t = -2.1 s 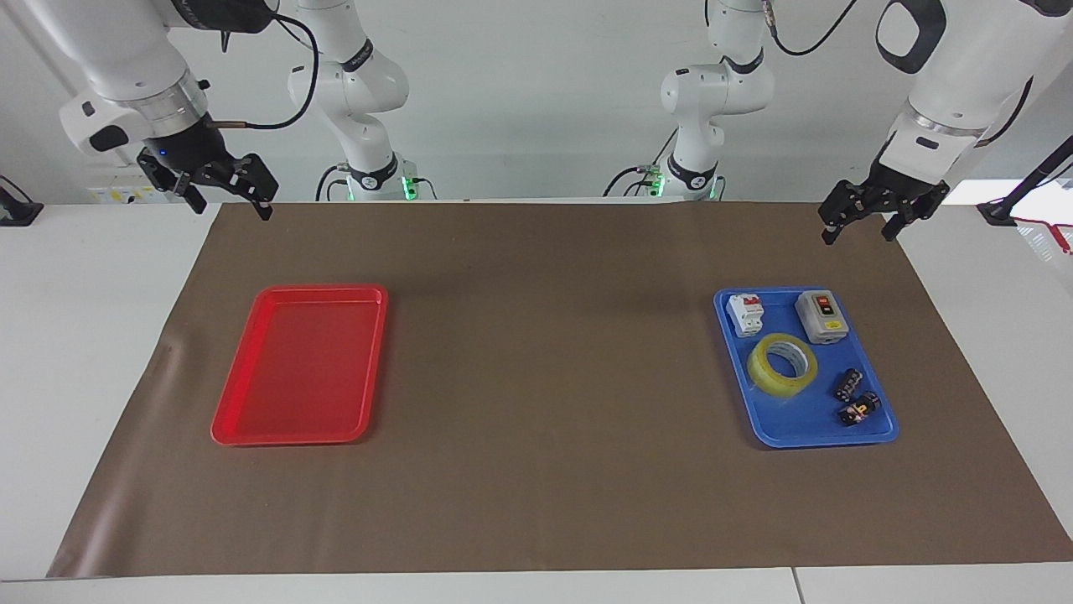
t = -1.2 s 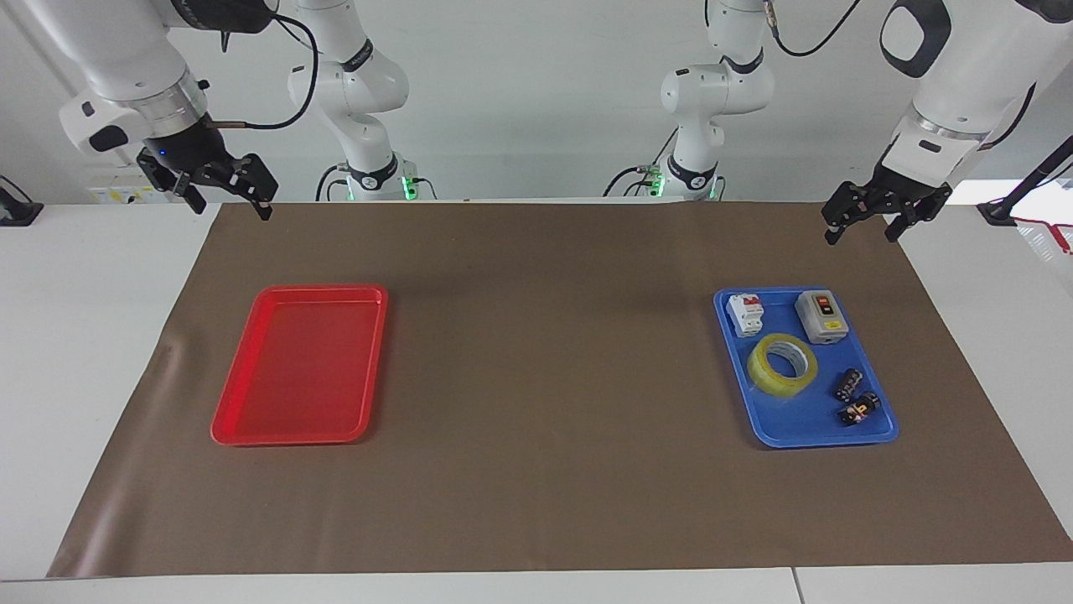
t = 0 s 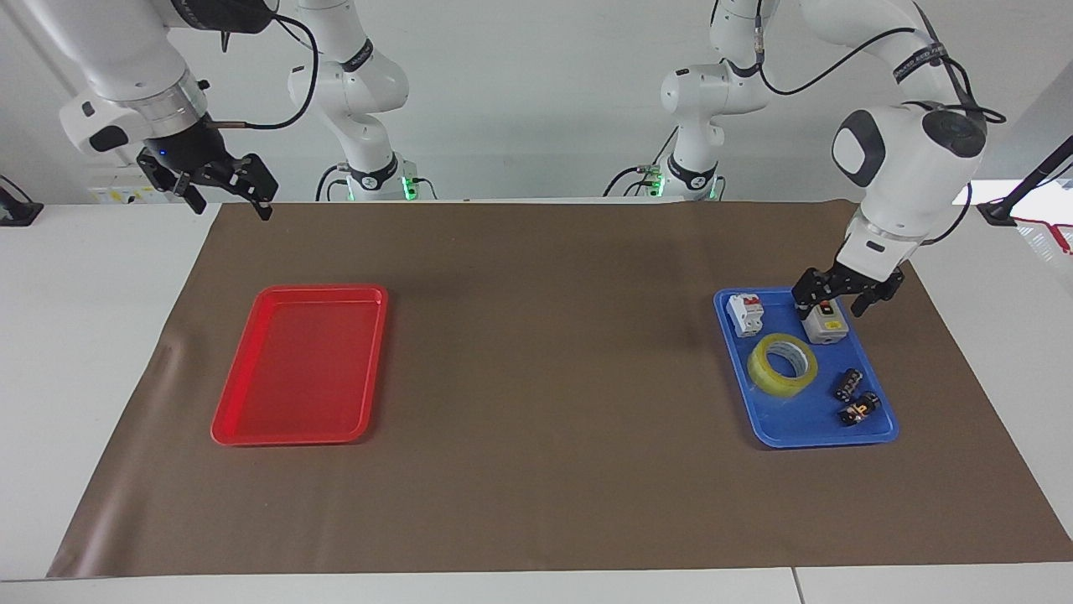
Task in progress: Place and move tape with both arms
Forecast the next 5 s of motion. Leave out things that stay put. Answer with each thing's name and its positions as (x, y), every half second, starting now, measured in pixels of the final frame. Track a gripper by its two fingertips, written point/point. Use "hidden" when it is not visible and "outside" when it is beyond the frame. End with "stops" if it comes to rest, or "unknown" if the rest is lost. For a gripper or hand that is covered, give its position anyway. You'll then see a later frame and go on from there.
yellow tape roll: (783, 364) (783, 364) (783, 364) (784, 363) (770, 356) (689, 344) (574, 338) (539, 344) (539, 345) stops
robot's left gripper: (807, 313)/(857, 310) (803, 354)/(849, 349) (794, 362)/(837, 358) (799, 364)/(812, 363) (808, 353)/(819, 352) (697, 343)/(707, 341) (591, 334)/(600, 332) (556, 341)/(566, 339) (553, 346)/(581, 339) (616, 356)/(661, 342) (718, 344)/(767, 330)
robot's right gripper: (203, 209)/(264, 215) (203, 209)/(264, 215) (203, 209)/(264, 215) (203, 209)/(264, 215) (203, 209)/(264, 215) (203, 209)/(264, 215) (203, 209)/(264, 215) (202, 209)/(264, 215) (204, 210)/(265, 216) (254, 218)/(318, 220) (388, 258)/(447, 261)

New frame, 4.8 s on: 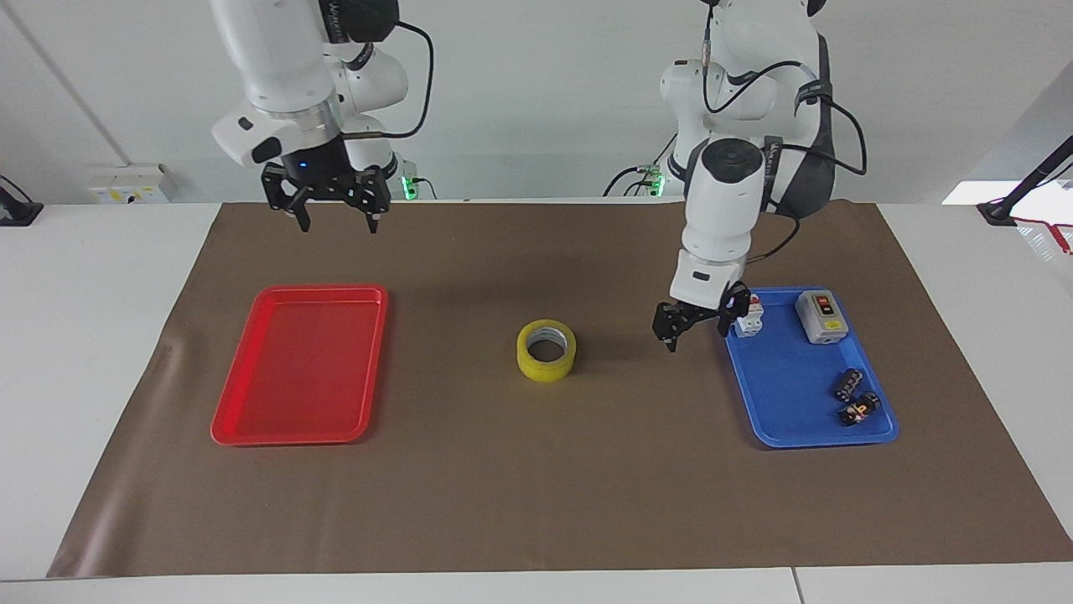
yellow tape roll: (545, 351) (545, 351) (545, 351) (545, 351) (545, 351) (543, 349) (536, 346) (466, 337) (365, 336) (306, 342) (303, 344)
robot's left gripper: (673, 348)/(720, 334) (758, 330)/(807, 319) (815, 284)/(866, 275) (839, 267)/(889, 258) (839, 260)/(890, 253) stops
robot's right gripper: (307, 227)/(370, 229) (452, 297)/(507, 300) (506, 339)/(553, 338) (500, 349)/(545, 346) (502, 353)/(544, 349) (513, 356)/(530, 355) (513, 355)/(523, 354) (446, 339)/(458, 339) (305, 346)/(318, 346) (276, 351)/(287, 350) (275, 351)/(287, 350)

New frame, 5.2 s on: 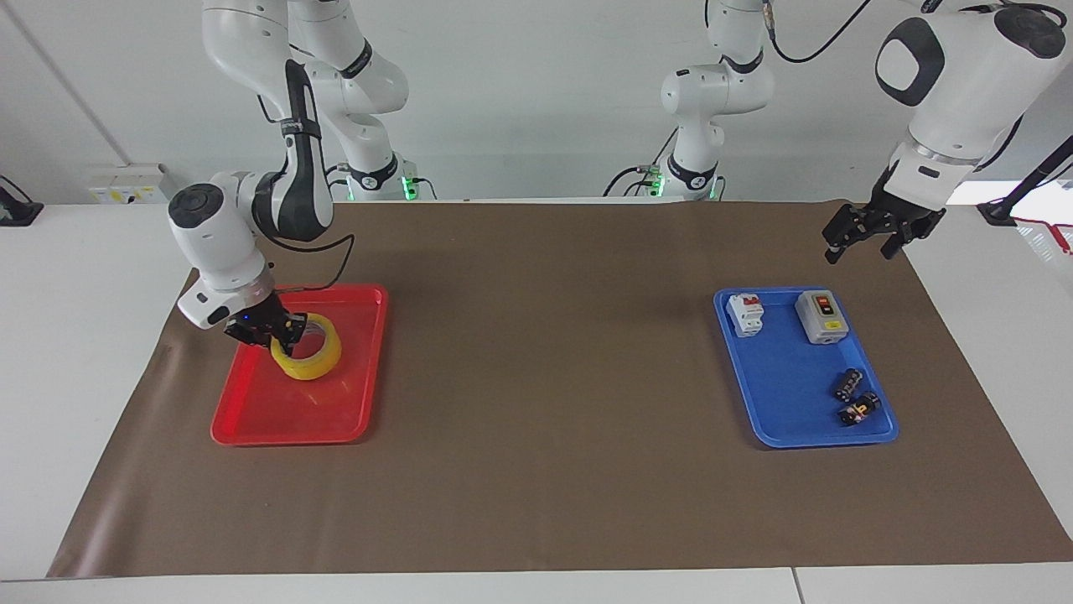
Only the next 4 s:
robot's right gripper: (277, 354)/(288, 353) (282, 357)/(293, 357) (268, 361)/(297, 359) (233, 341)/(288, 341) (219, 274)/(278, 280) (191, 193)/(255, 202) (196, 204)/(259, 212) (210, 204)/(275, 211) (210, 202)/(275, 207)

